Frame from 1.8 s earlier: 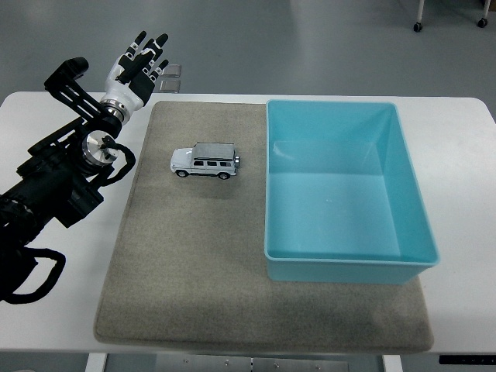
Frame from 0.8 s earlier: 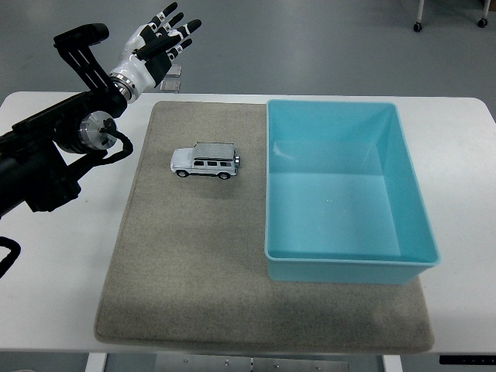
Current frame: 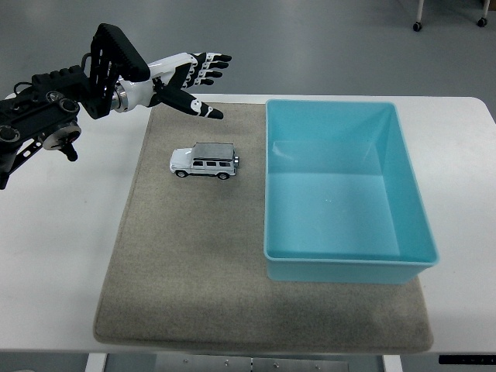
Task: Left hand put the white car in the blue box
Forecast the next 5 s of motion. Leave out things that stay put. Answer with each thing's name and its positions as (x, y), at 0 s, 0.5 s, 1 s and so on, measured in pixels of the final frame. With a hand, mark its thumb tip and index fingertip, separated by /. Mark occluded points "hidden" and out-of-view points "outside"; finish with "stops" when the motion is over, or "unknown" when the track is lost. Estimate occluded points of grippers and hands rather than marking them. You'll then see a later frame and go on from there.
white toy car: (205, 160) (205, 160) (205, 160) (205, 160) (207, 160) (214, 159) (220, 153) (235, 125) (253, 95) (296, 110) (315, 131)
black and white robot hand: (222, 116)/(230, 58) (205, 147)/(233, 95) (201, 170)/(239, 125) (202, 178)/(241, 137) (207, 178)/(241, 140) (215, 173)/(238, 144) (219, 167)/(239, 138) (235, 141)/(254, 109) (254, 113)/(272, 78) (295, 128)/(316, 92) (313, 148)/(337, 113)

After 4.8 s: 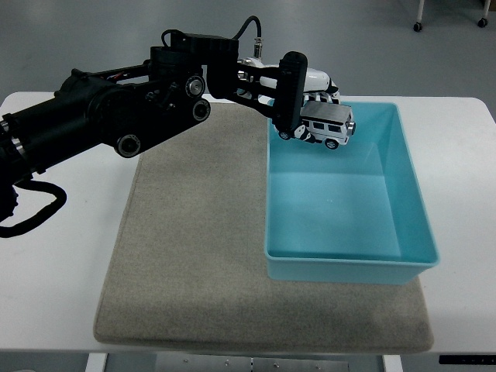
white toy car: (316, 124) (313, 141) (310, 157) (309, 167) stops
black and white robot hand: (314, 141)/(338, 105) (312, 157)/(335, 124) (308, 170)/(334, 135) (305, 175)/(341, 134) (292, 136)/(323, 86) (262, 87)/(265, 30) (242, 63)/(226, 20) (225, 43)/(202, 20) (205, 25)/(184, 17) (200, 21)/(180, 14) (189, 18)/(169, 12)

